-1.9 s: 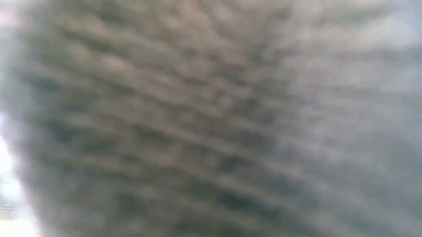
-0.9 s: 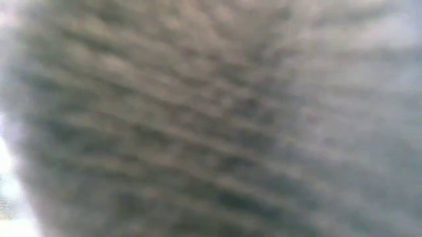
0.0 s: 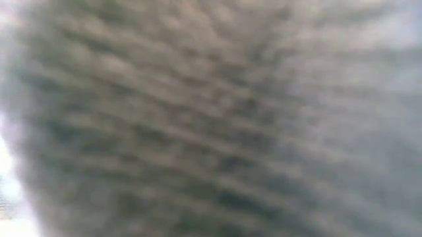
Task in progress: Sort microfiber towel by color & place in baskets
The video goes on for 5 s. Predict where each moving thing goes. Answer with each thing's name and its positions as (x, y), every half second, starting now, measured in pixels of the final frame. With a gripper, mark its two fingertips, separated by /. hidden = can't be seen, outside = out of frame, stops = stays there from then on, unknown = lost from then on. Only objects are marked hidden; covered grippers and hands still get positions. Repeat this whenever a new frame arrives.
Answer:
light blue microfiber towel: (218, 118) (218, 118) (220, 119) (225, 120) (223, 120) (211, 118) (232, 169) (211, 108) (209, 82) (225, 72) (234, 78)
black robot gripper: outside outside outside outside outside outside (249, 76)/(260, 80) (219, 40)/(226, 42) (222, 20)/(227, 21) (235, 26)/(240, 28) (239, 38)/(245, 39)

